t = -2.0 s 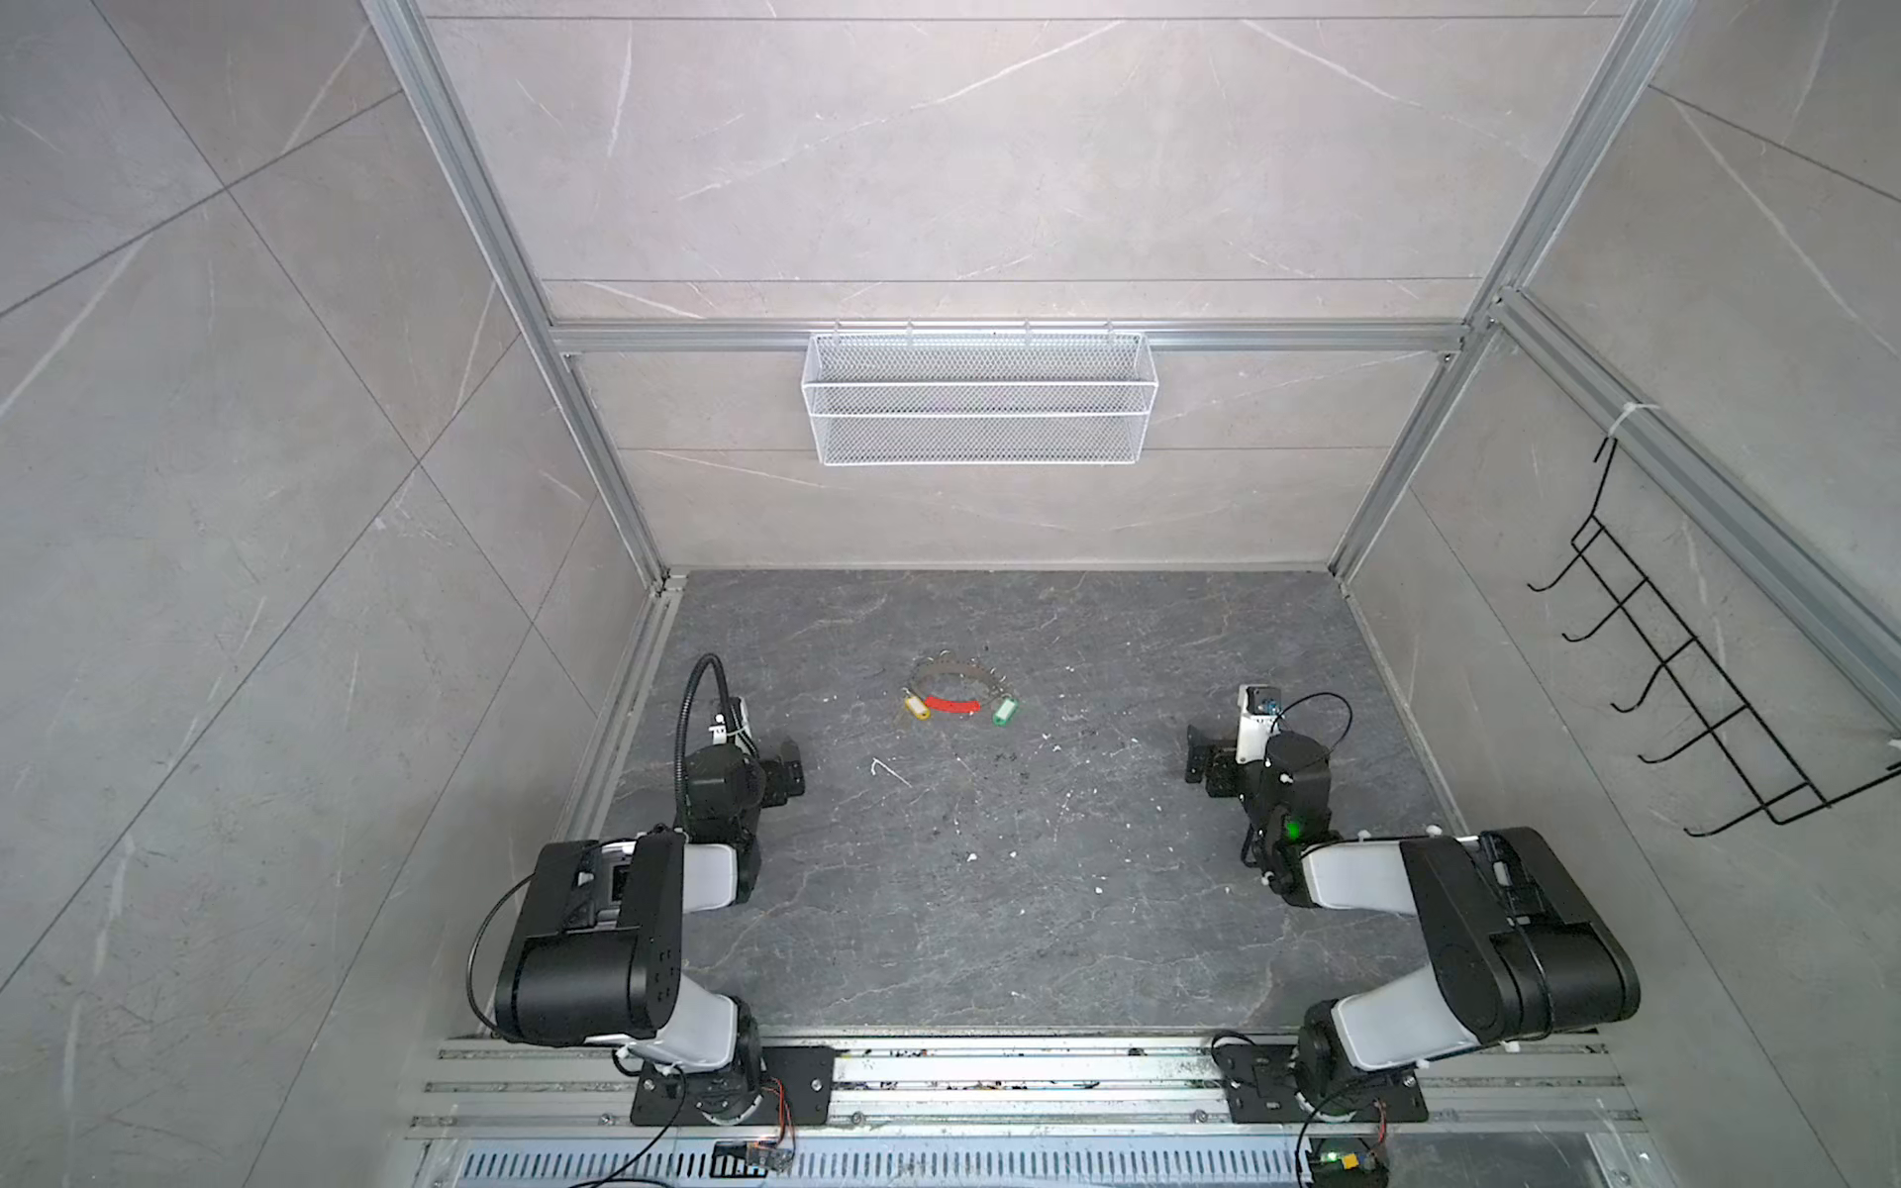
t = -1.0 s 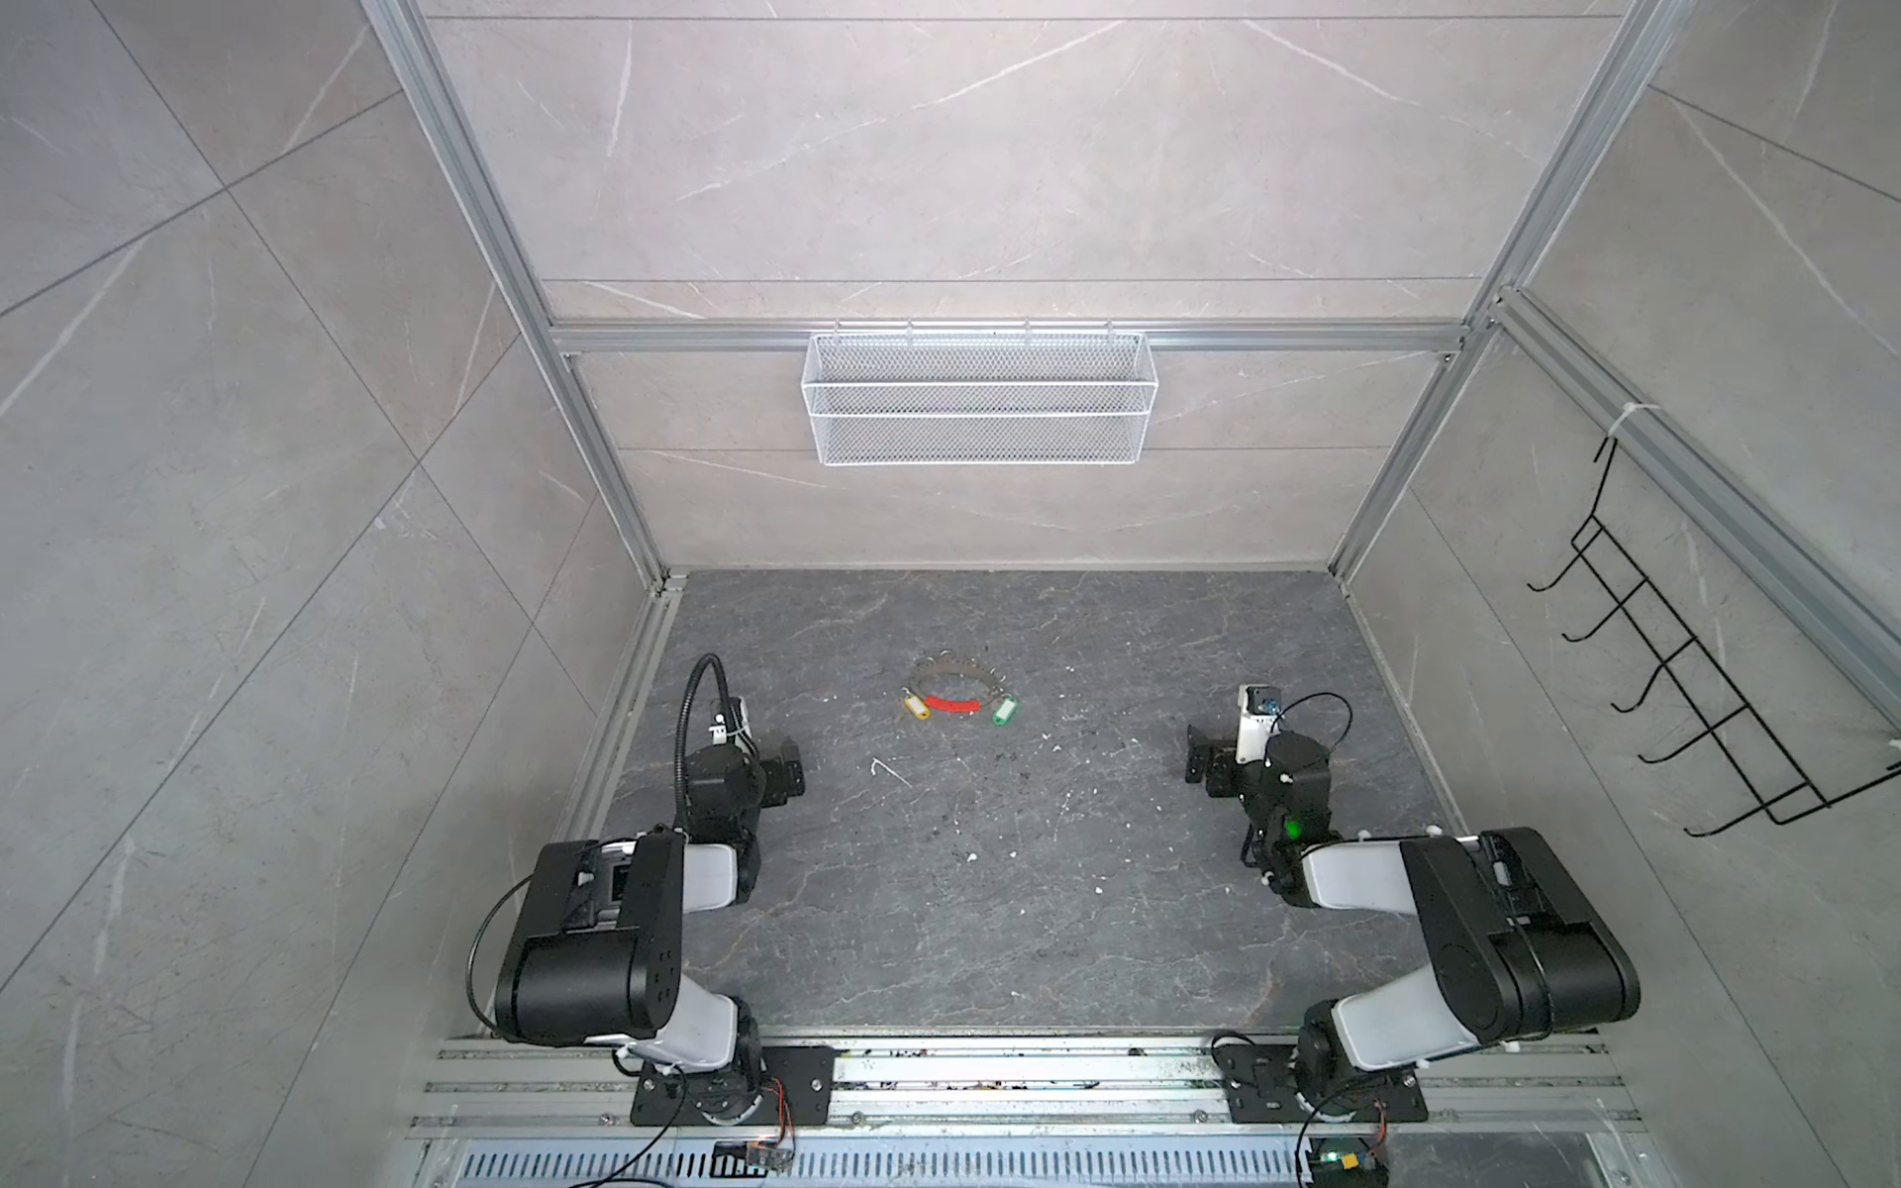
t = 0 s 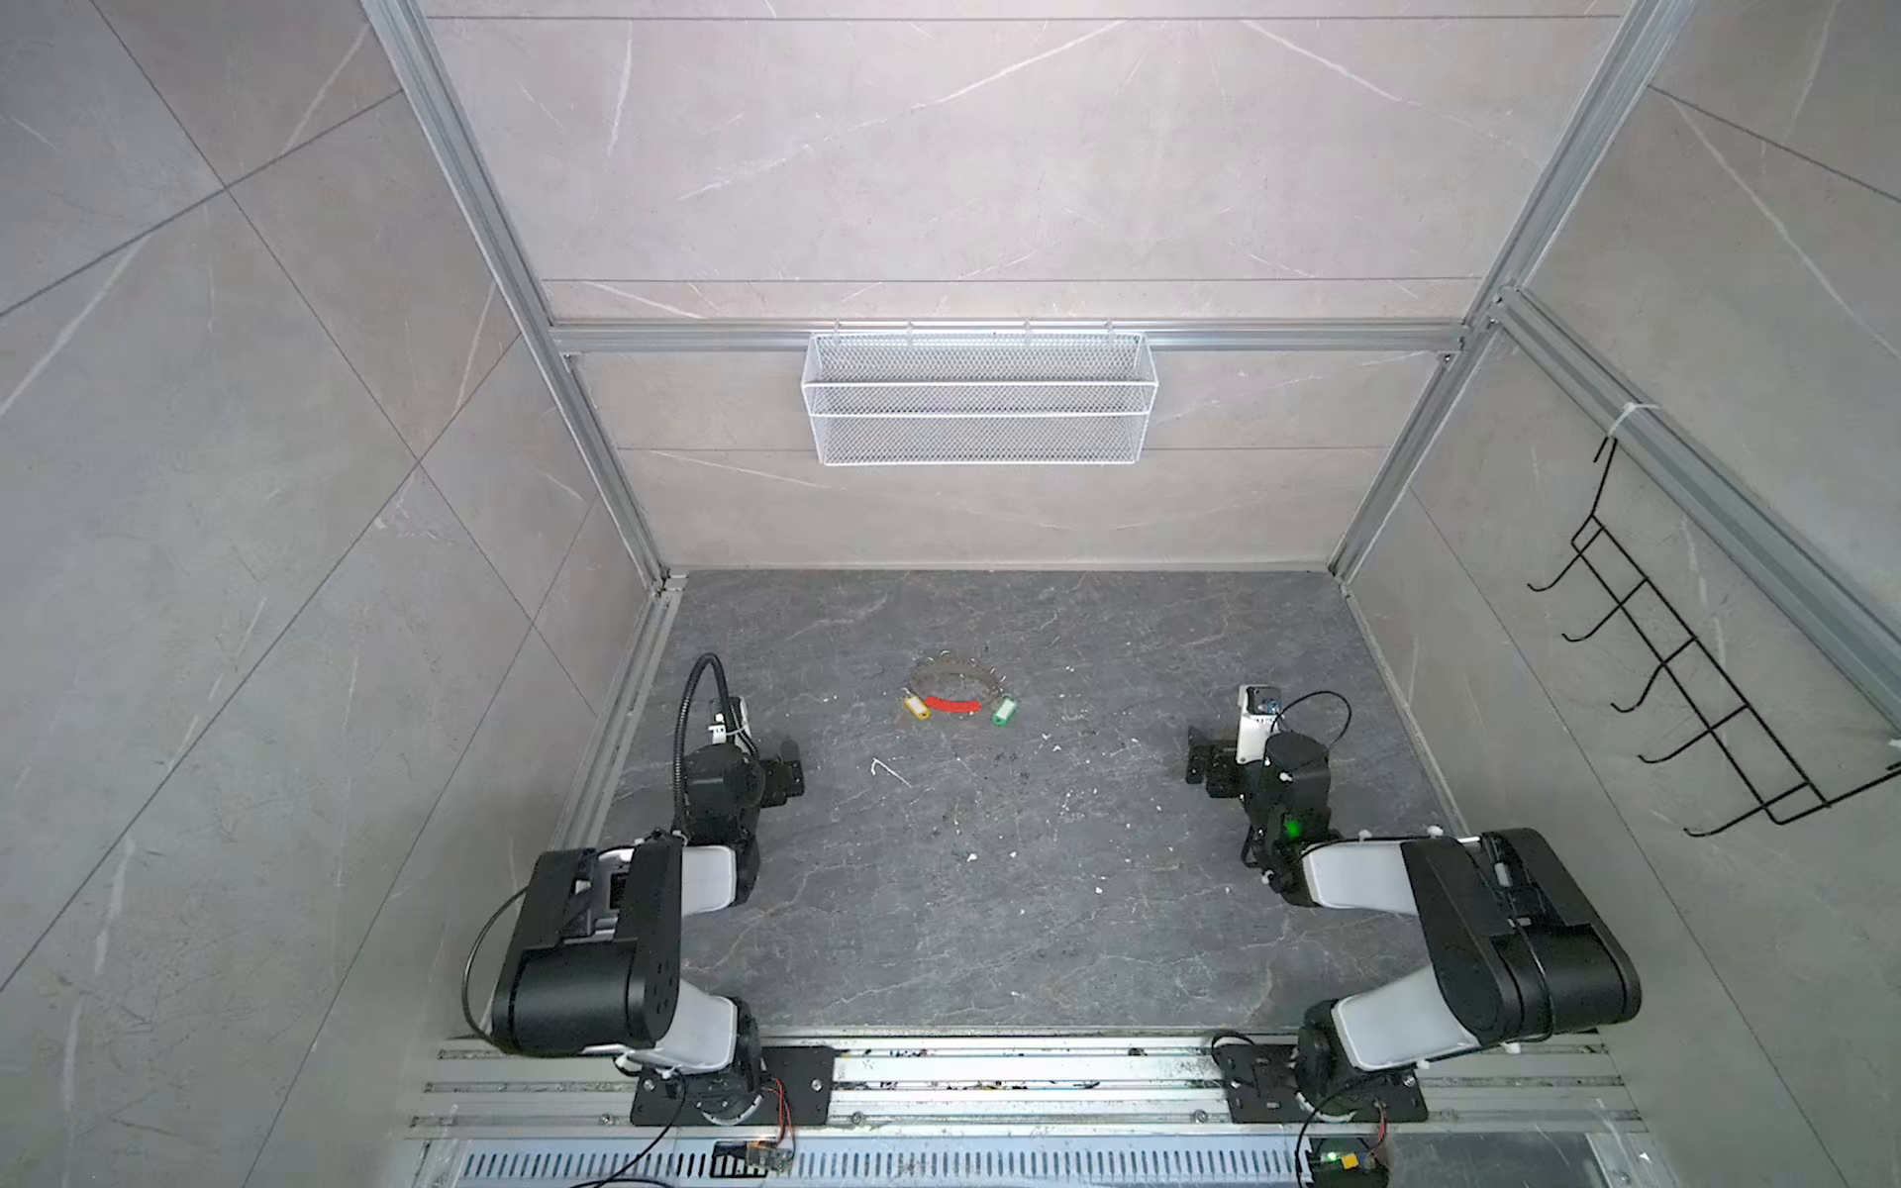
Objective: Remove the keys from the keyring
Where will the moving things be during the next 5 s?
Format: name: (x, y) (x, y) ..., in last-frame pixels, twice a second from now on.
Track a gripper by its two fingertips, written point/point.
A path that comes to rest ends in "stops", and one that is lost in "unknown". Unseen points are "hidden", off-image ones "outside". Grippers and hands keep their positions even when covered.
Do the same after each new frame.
large metal keyring with red sleeve: (954, 683) (954, 683) (954, 683) (954, 683) (954, 683) (954, 683) (954, 683) (954, 683) (954, 683) (975, 705) (1002, 732)
robot's left gripper: (717, 750)/(788, 742) (715, 710)/(787, 691) (736, 721)/(782, 670) (867, 707)/(903, 685) (943, 681)/(967, 673) (915, 727)/(948, 715) (915, 724)/(948, 712) (918, 726)/(950, 714) (918, 728)/(950, 716) (919, 730)/(951, 718) (954, 687)/(970, 684)
robot's right gripper: (1192, 730)/(1260, 729) (1208, 674)/(1283, 684) (1200, 669)/(1262, 700) (1053, 692)/(1100, 696) (1041, 695)/(1081, 700) (981, 686)/(1009, 682) (980, 694)/(1001, 688) (985, 687)/(1001, 682) (992, 693)/(996, 692) (1008, 699)/(1008, 699) (1022, 689)/(1022, 689)

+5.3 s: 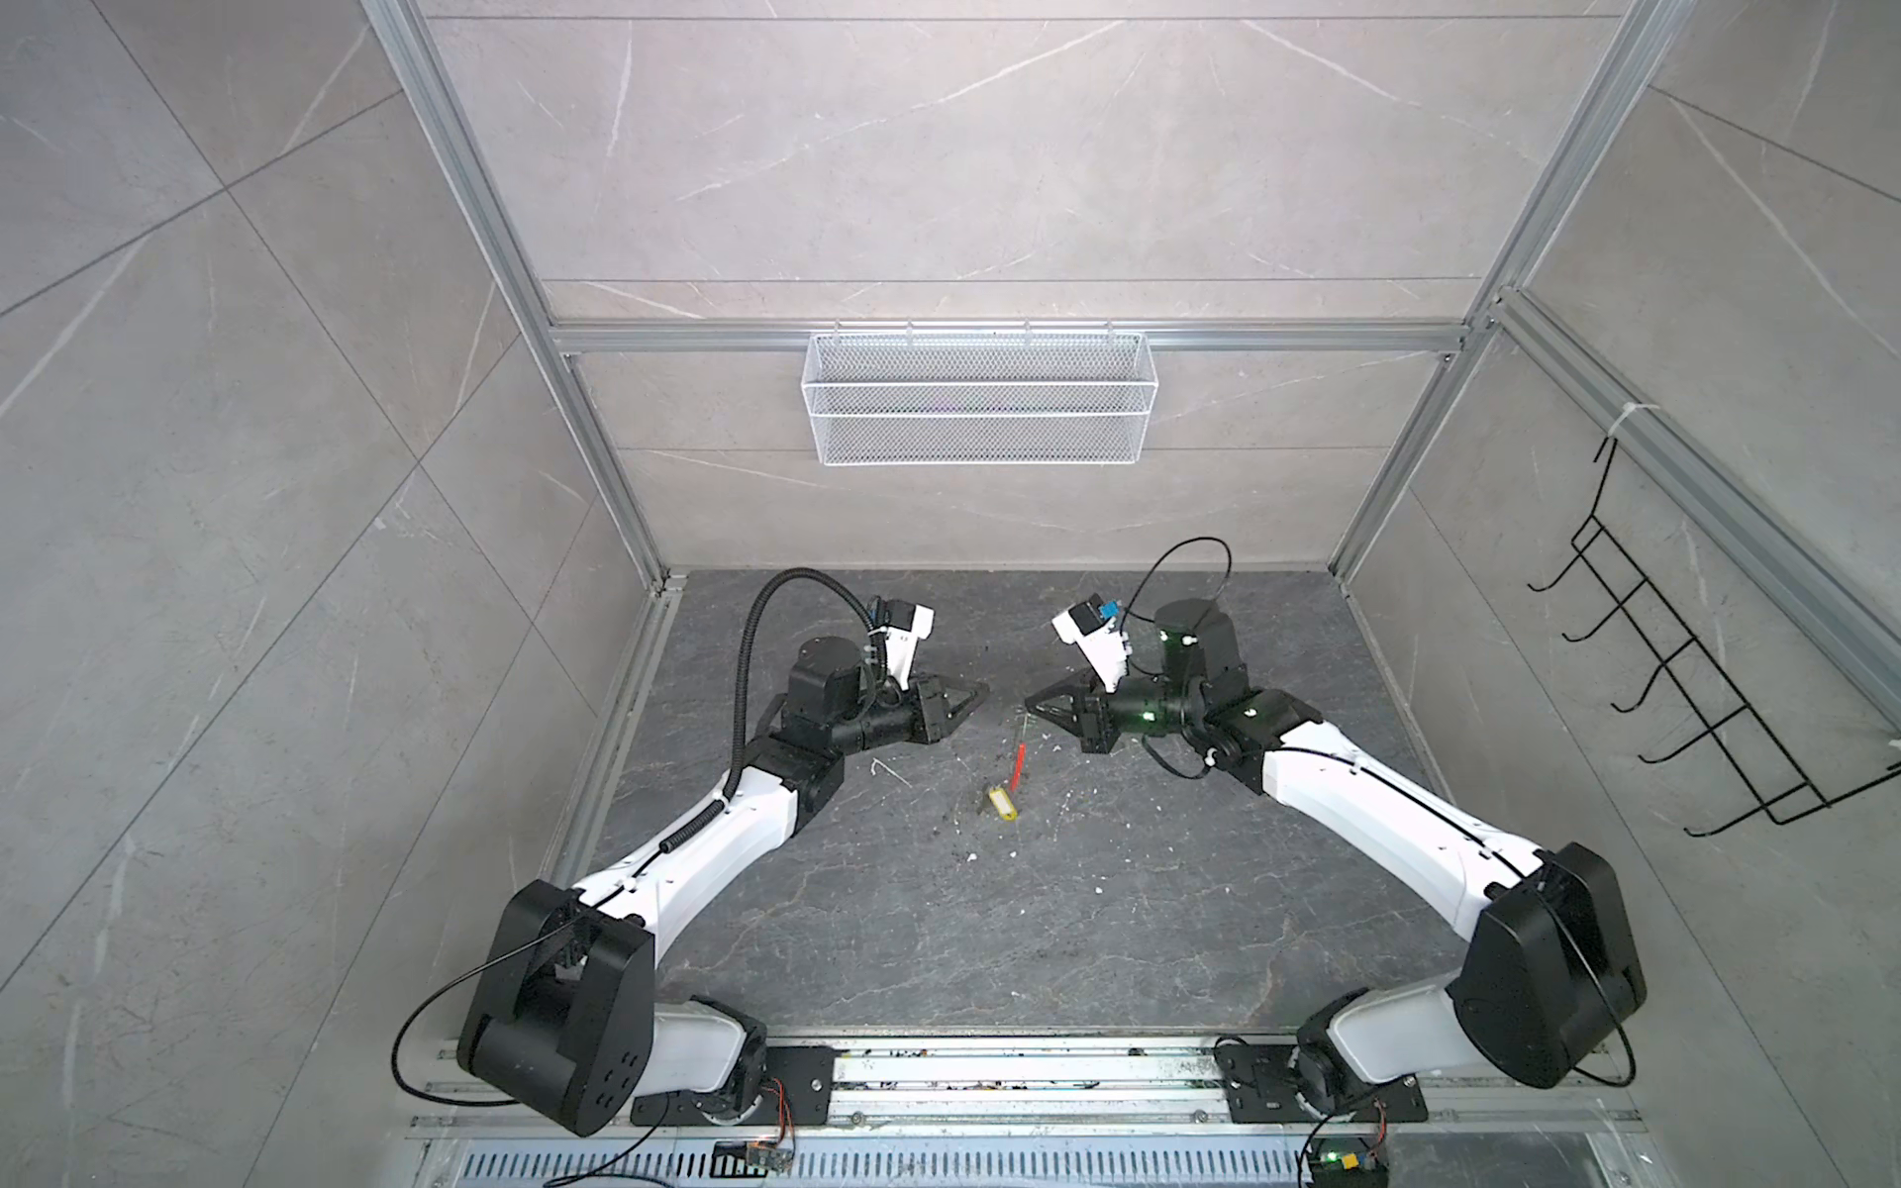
large metal keyring with red sleeve: (1019, 748) (1030, 754) (1037, 757) (1040, 757) (1037, 757) (1049, 759) (1049, 748) (1049, 755) (1037, 769) (1046, 766) (1055, 762)
key with yellow tag: (1001, 802) (1020, 815) (1024, 813) (1025, 804) (1031, 814) (1081, 820) (1072, 802) (1062, 802) (1013, 841) (1046, 834) (1079, 827)
robot's left gripper: (983, 691)/(987, 692) (1015, 710)/(1020, 715) (1030, 721)/(1032, 727) (1035, 713)/(1037, 718) (1036, 713)/(1037, 713) (1034, 705)/(1039, 717) (1038, 716)/(1046, 729) (1027, 714)/(1040, 729) (1018, 713)/(1029, 730) (1021, 712)/(1036, 738) (1030, 722)/(1041, 740)

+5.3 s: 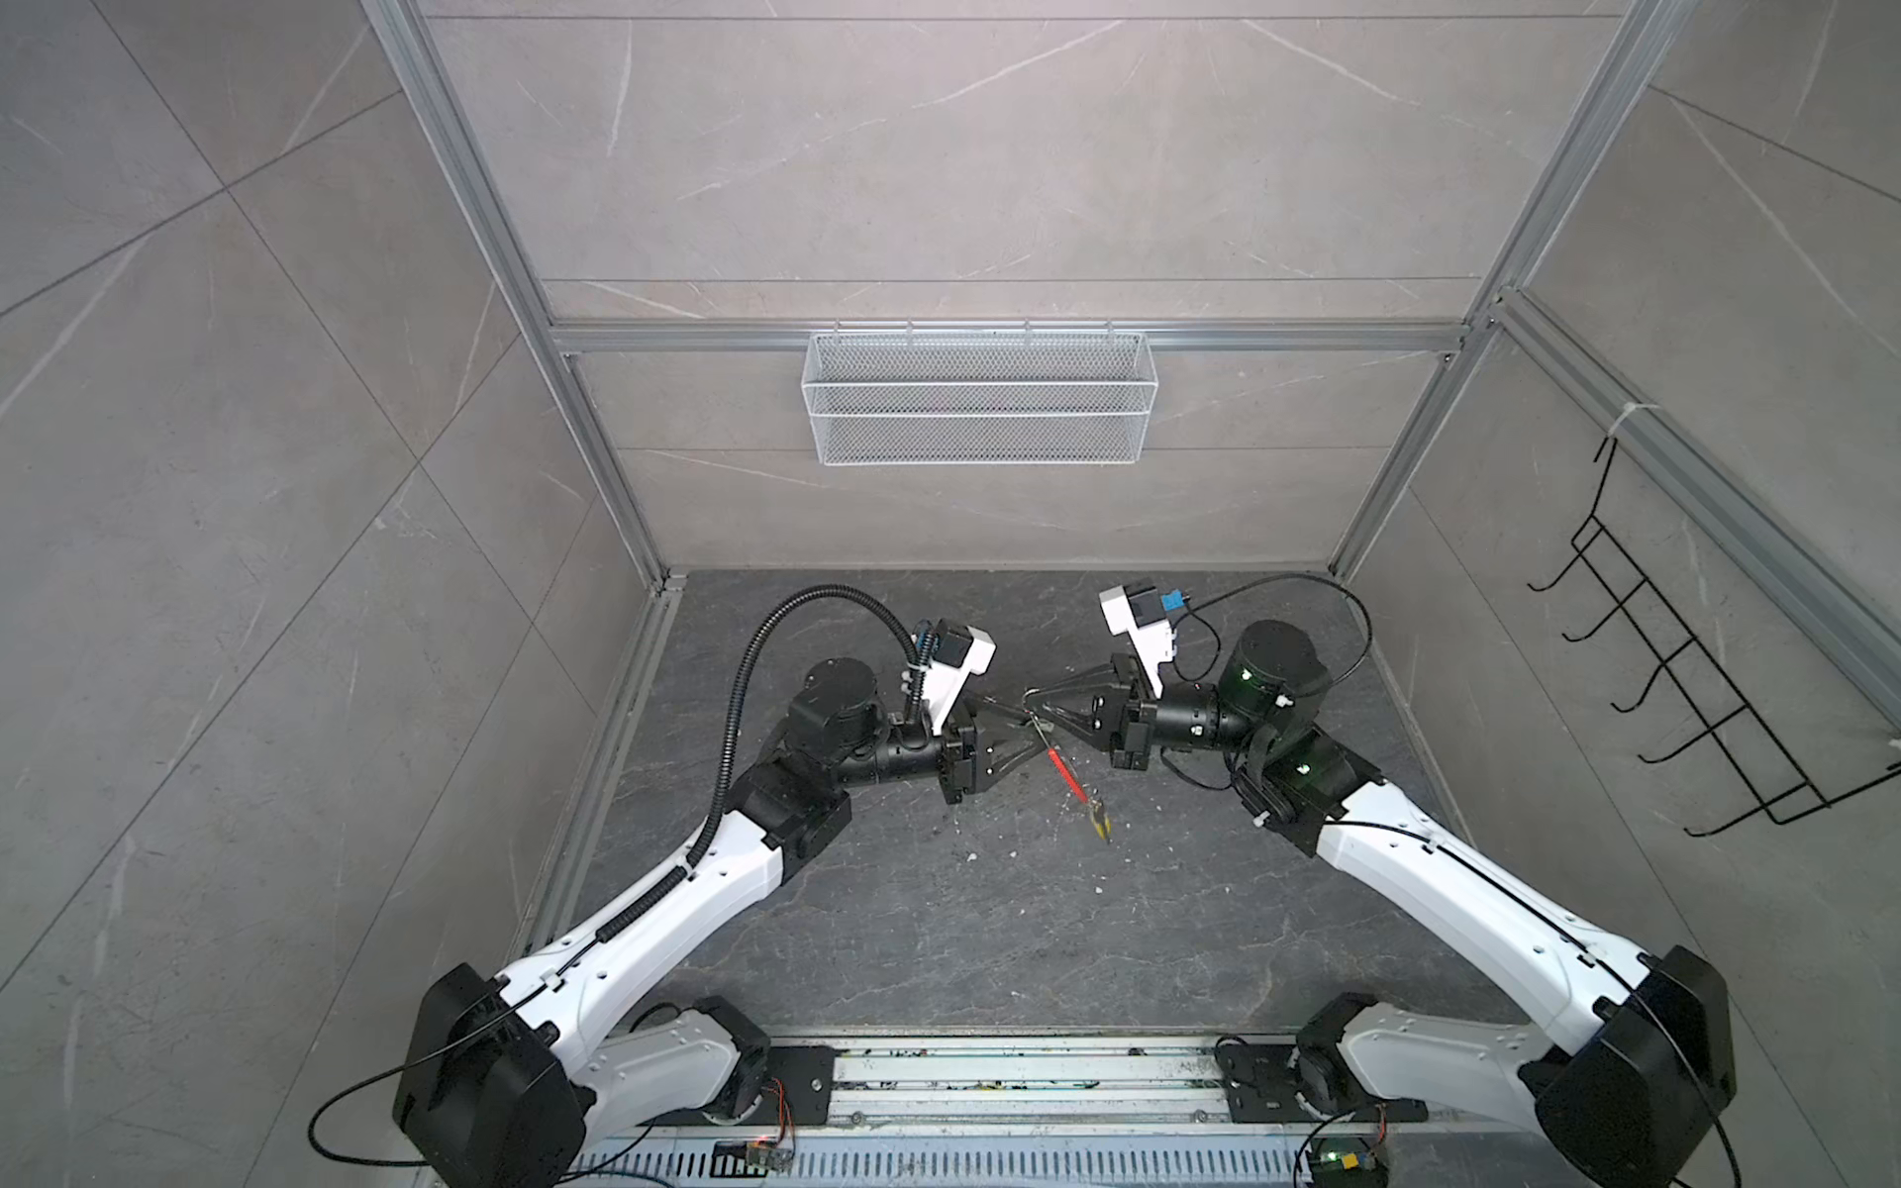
large metal keyring with red sleeve: (1060, 760) (1047, 754) (1016, 756) (1016, 760) (1021, 769) (1027, 775) (1025, 792) (1019, 819) (1014, 847) (1018, 872) (1025, 896)
key with yellow tag: (1099, 823) (1073, 808) (1007, 832) (1008, 823) (1008, 833) (1018, 839) (1025, 825) (1025, 805) (1025, 785) (1015, 808) (1003, 842)
key with green tag: (1046, 737) (1044, 740) (1036, 739) (1034, 738) (1034, 743) (1032, 751) (1028, 792) (1022, 855) (1017, 917) (1007, 945) (996, 964)
robot's left gripper: (1038, 724)/(1048, 742) (1045, 728)/(1046, 728) (1035, 721)/(1036, 722) (1031, 723)/(1032, 724) (1035, 742)/(1036, 743) (1035, 746)/(1036, 747) (1033, 744)/(1034, 745) (1029, 745)/(1031, 748) (1006, 750)/(1018, 766) (953, 724)/(986, 739) (878, 724)/(944, 731)
robot's right gripper: (1028, 701)/(1028, 701) (1020, 705)/(1020, 705) (1020, 708)/(1020, 704) (1024, 713)/(1024, 703) (1029, 710)/(1033, 696) (1013, 727)/(1016, 716) (1013, 725)/(1014, 721) (1016, 719)/(1016, 719) (1028, 705)/(1028, 705) (1025, 729)/(1035, 716) (1032, 830)/(1055, 822)

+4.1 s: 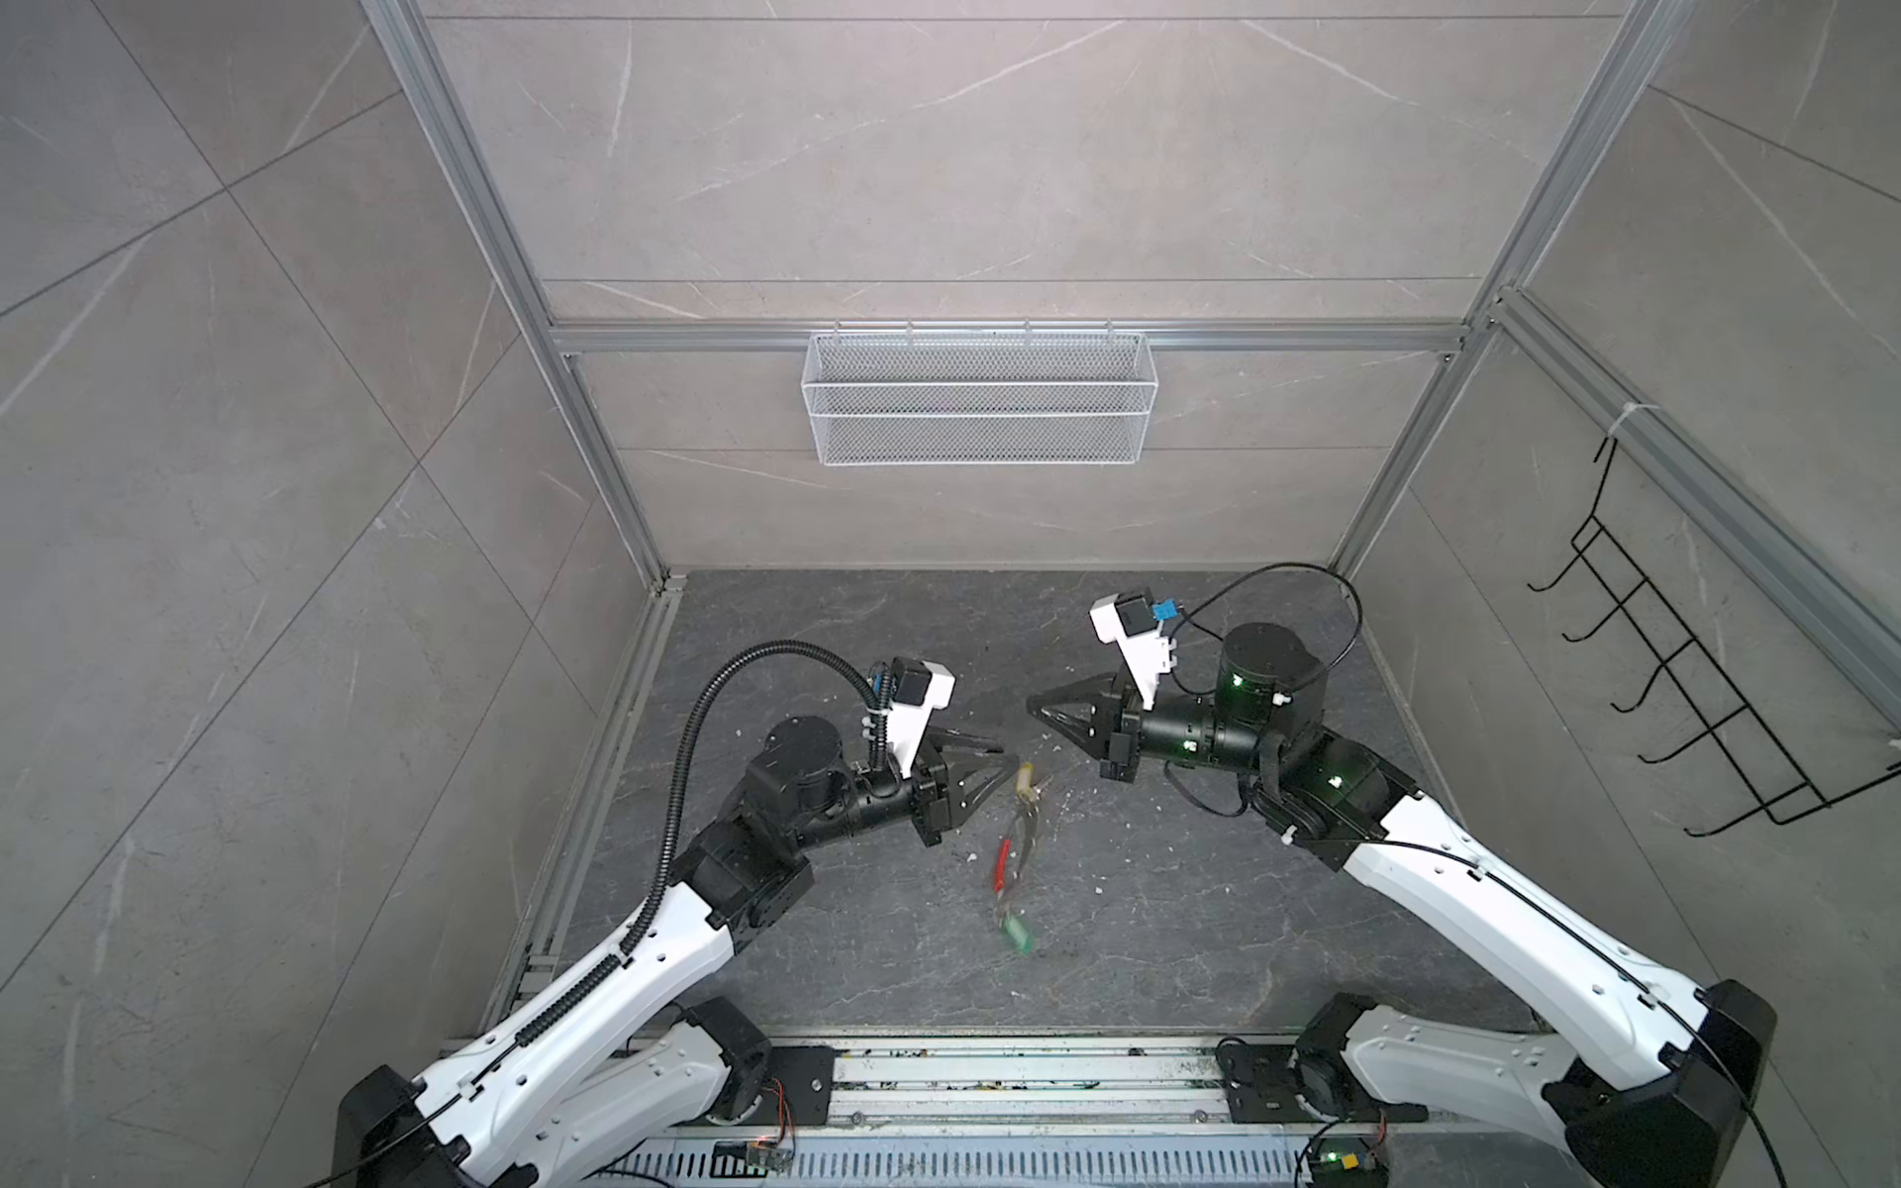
large metal keyring with red sleeve: (1013, 852) (1020, 877) (1026, 901) (1028, 906) (1028, 906) (1028, 906) (1029, 906) (1026, 889) (1021, 858) (1033, 862) (1040, 855)
key with yellow tag: (1025, 781) (1013, 815) (1000, 849) (998, 855) (998, 855) (998, 855) (1000, 855) (1001, 849) (1010, 873) (1030, 943) (1037, 939)
key with green tag: (1016, 930) (1005, 949) (994, 967) (992, 971) (992, 971) (992, 971) (995, 971) (998, 971) hidden (1045, 832) (1043, 826)
robot's left gripper: (1003, 748)/(1016, 763) (928, 721)/(971, 738) (878, 725)/(944, 732) (890, 740)/(950, 746) (892, 746)/(951, 752) (887, 749)/(947, 755) (881, 752)/(941, 759) (885, 754)/(944, 761) (917, 748)/(963, 762) (993, 763)/(1012, 786) (1017, 779)/(1027, 801)
robot's right gripper: (1028, 705)/(1028, 705) (1024, 744)/(1039, 728) (1034, 855)/(1059, 845) (1034, 874)/(1056, 856) (1016, 910)/(1038, 891) (1011, 950)/(1032, 942) (1013, 950)/(1024, 948) (1022, 928)/(1022, 928) (1020, 841)/(1021, 841) (1036, 802)/(1036, 802) (1037, 793)/(1037, 793)

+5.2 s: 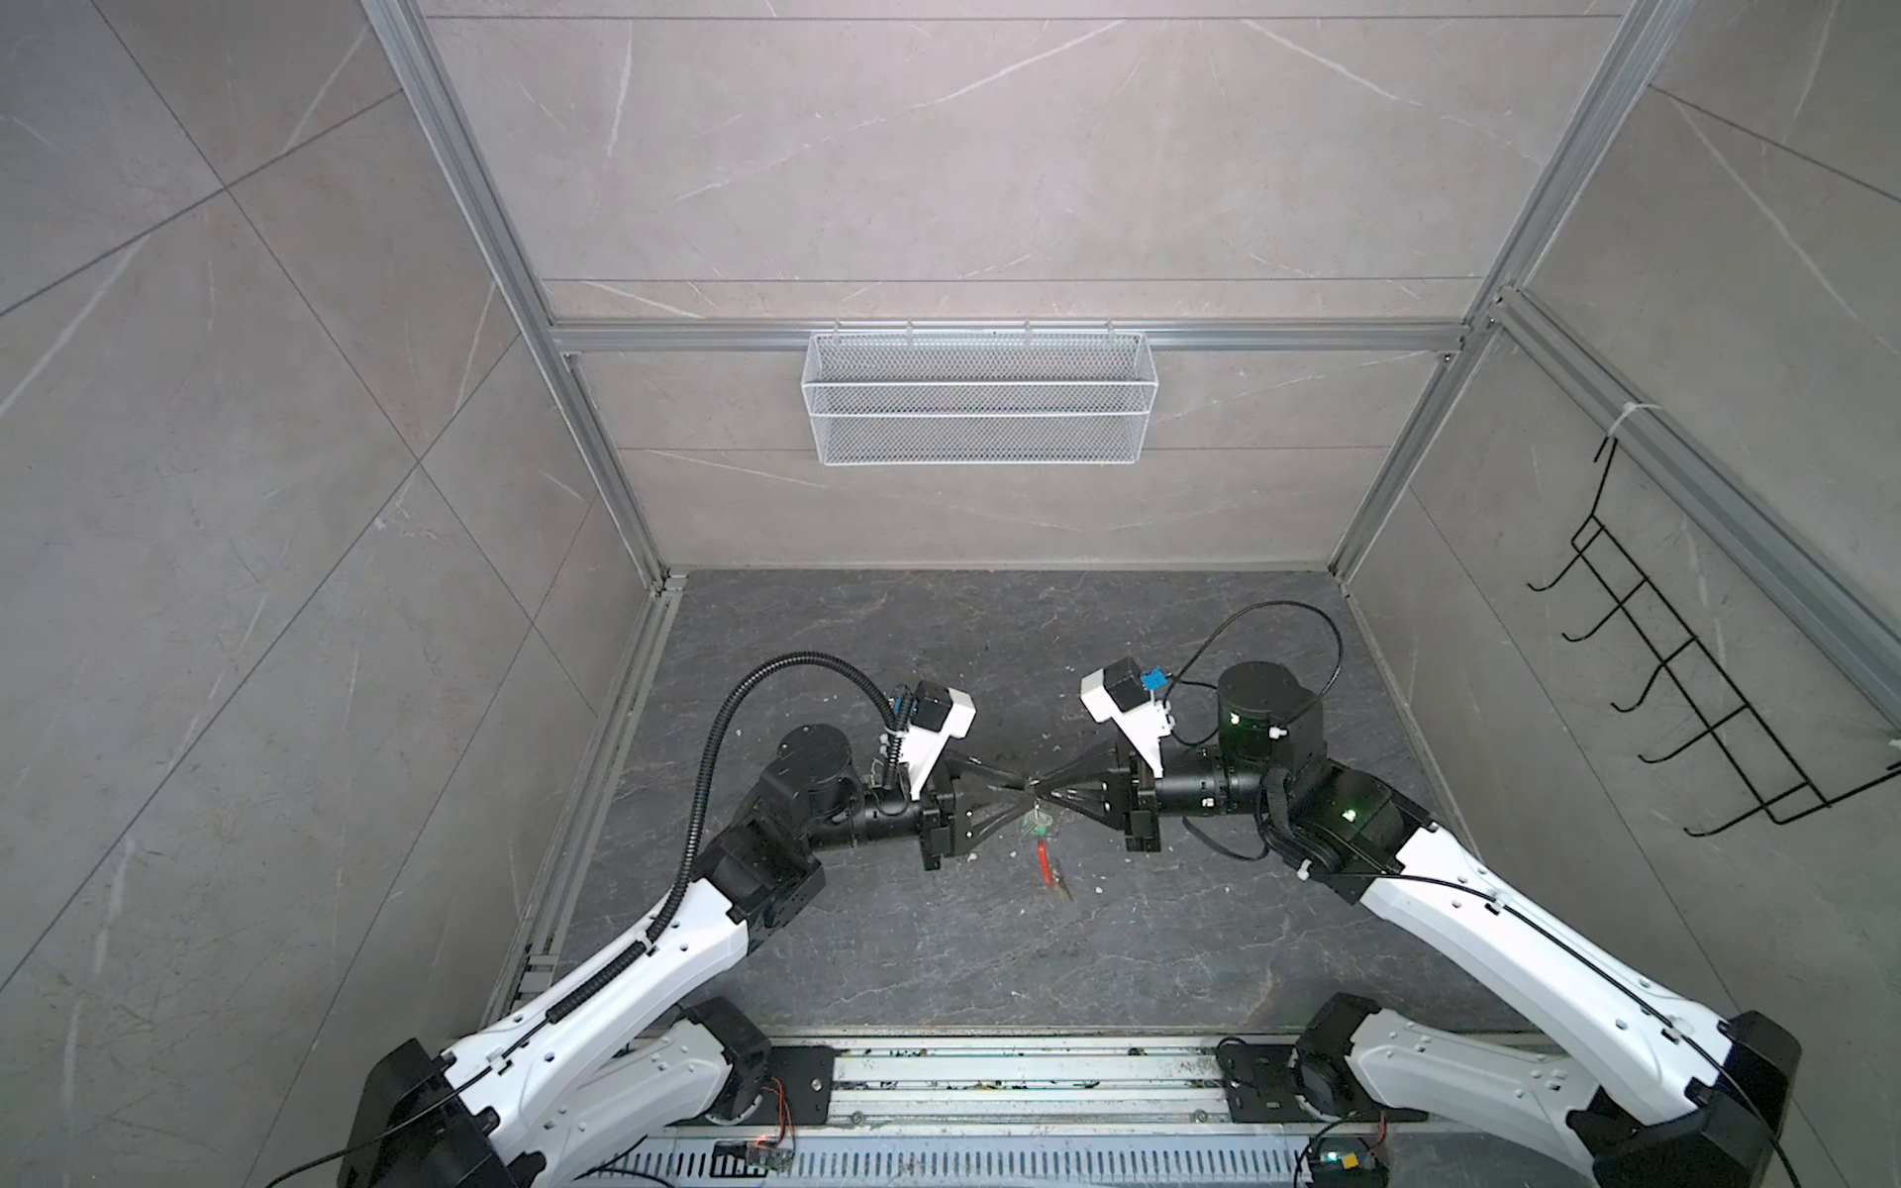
large metal keyring with red sleeve: (1043, 846) (1028, 849) (1001, 823) (1020, 817) (1018, 812) (1003, 794) (987, 779) (1001, 793) (1004, 790) (1003, 797) (1025, 820)
key with yellow tag: (1060, 888) (1031, 927) (980, 867) (1028, 876) (1015, 879) (1002, 859) (982, 837) (1010, 869) (1005, 849) (977, 845) (1020, 867)
key with green tag: (1037, 823) (1043, 823) (1040, 811) (1014, 791) (1013, 787) (1001, 767) (993, 752) (998, 766) (996, 770) (1006, 777) (1036, 803)
robot's left gripper: (1024, 785)/(1031, 804) (1030, 793)/(1031, 795) (1026, 778)/(1026, 778) (1008, 762)/(1008, 763) (1011, 761)/(1011, 762) (1000, 744)/(1000, 745) (979, 728)/(980, 729) (983, 736)/(983, 737) (987, 739)/(987, 740) (969, 740)/(989, 763) (1012, 764)/(1023, 784)
robot's right gripper: (1037, 789)/(1037, 789) (1035, 786)/(1035, 786) (1034, 783)/(1040, 758) (1046, 790)/(1053, 763) (1034, 794)/(1038, 770) (1027, 747)/(1034, 729) (1021, 726)/(1029, 712) (1004, 743)/(1006, 726) (994, 739)/(994, 735) (1013, 747)/(1013, 747) (1046, 782)/(1046, 782)

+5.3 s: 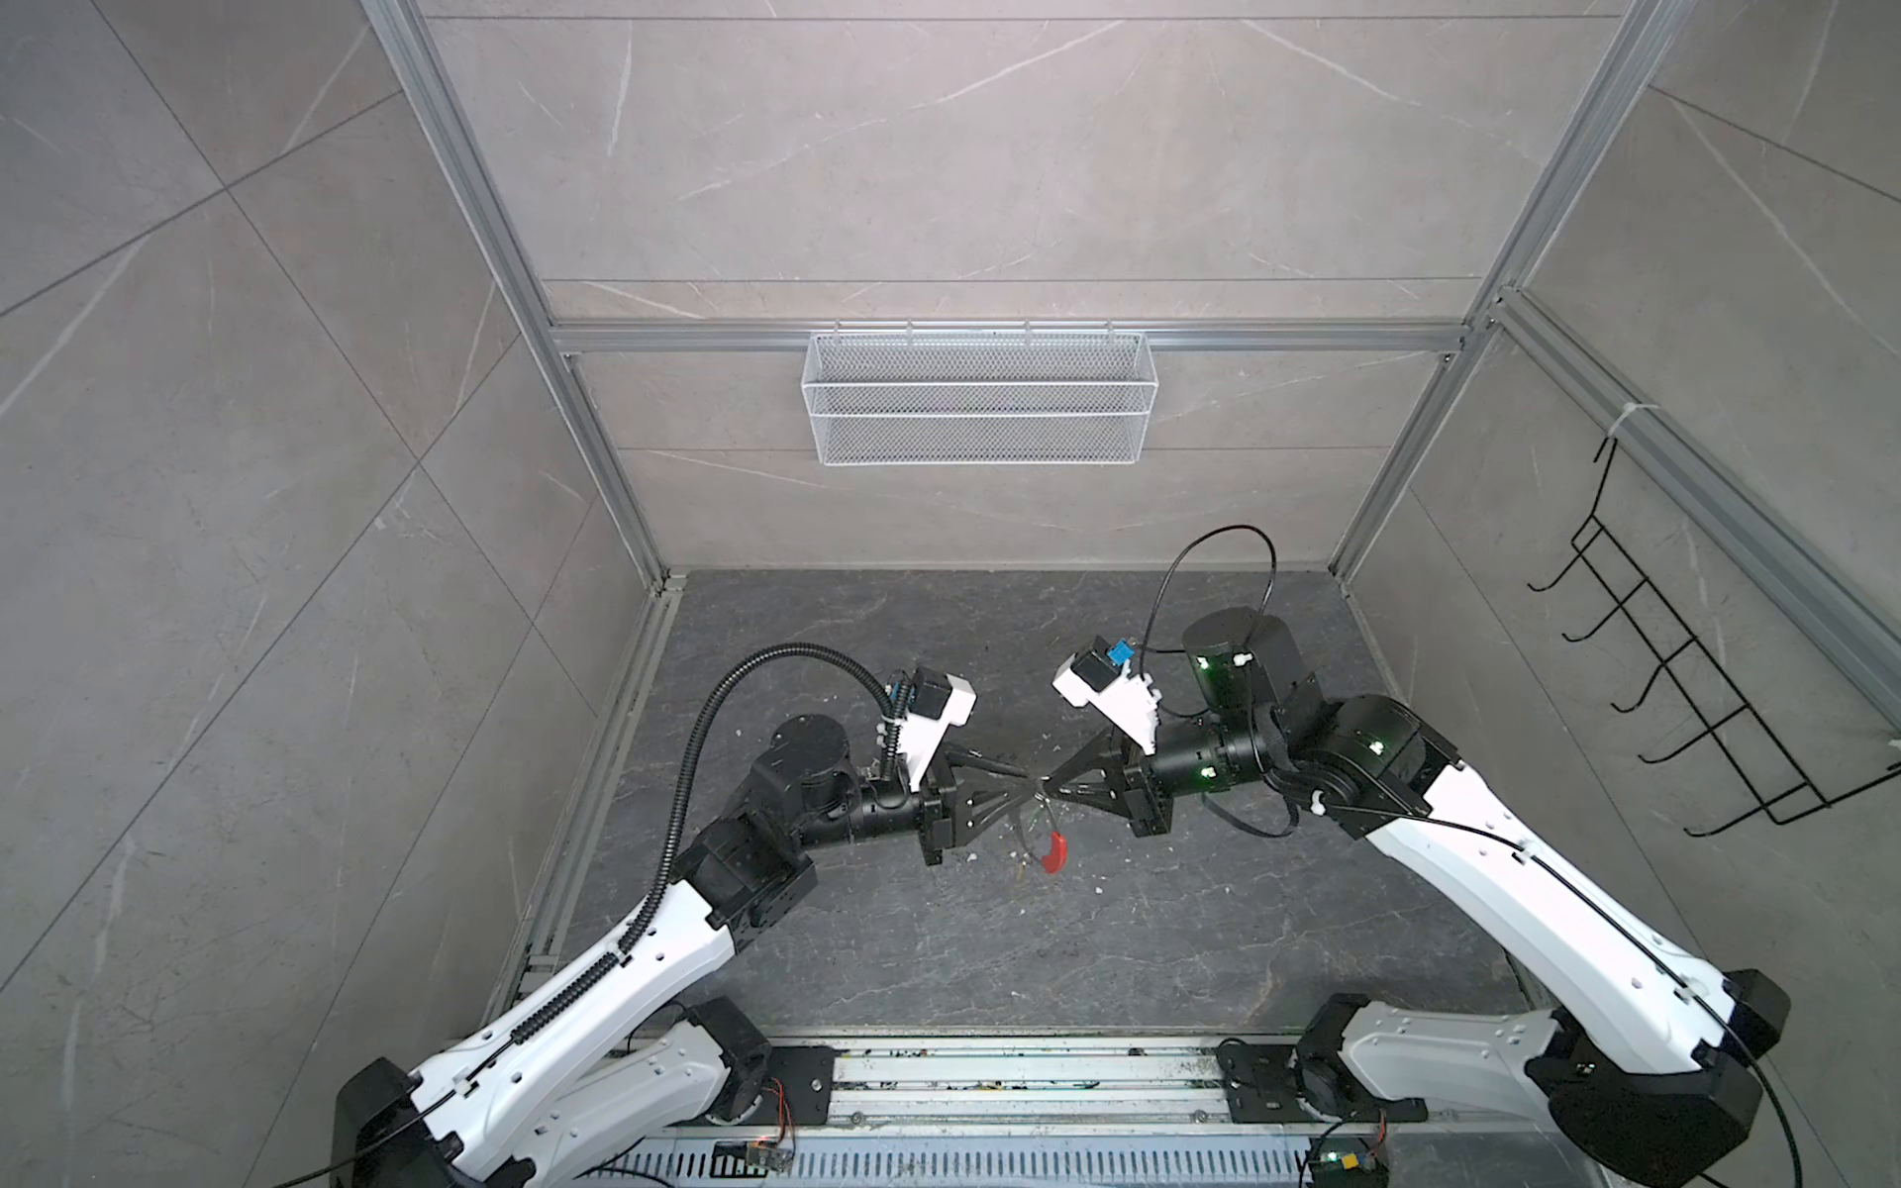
key with yellow tag: (1043, 879) (1020, 873) (1025, 910) (1046, 918) (1037, 876) (1013, 856) (1014, 886) (1005, 862) (1009, 854) (1025, 890) (1032, 896)
key with green tag: (1051, 817) (1039, 819) (1042, 822) (1044, 824) (1029, 808) (1007, 789) (1004, 792) (1005, 789) (1007, 791) (1016, 808) (1038, 838)
robot's left gripper: (1026, 777)/(1032, 789) (1033, 783)/(1037, 791) (1037, 786)/(1040, 794) (1041, 785)/(1041, 786) (1024, 768)/(1024, 769) (1000, 740)/(1000, 741) (998, 740)/(998, 741) (997, 743)/(997, 743) (995, 743)/(996, 744) (990, 747)/(999, 764) (1017, 779)/(1025, 796)
robot's right gripper: (1047, 788)/(1047, 788) (1047, 789)/(1047, 789) (1047, 793)/(1047, 793) (1048, 787)/(1048, 787) (1039, 772)/(1047, 748) (1016, 753)/(1019, 738) (1005, 754)/(1006, 749) (1008, 757)/(1009, 751) (1009, 751)/(1011, 746) (1020, 754)/(1020, 754) (1032, 797)/(1032, 797)

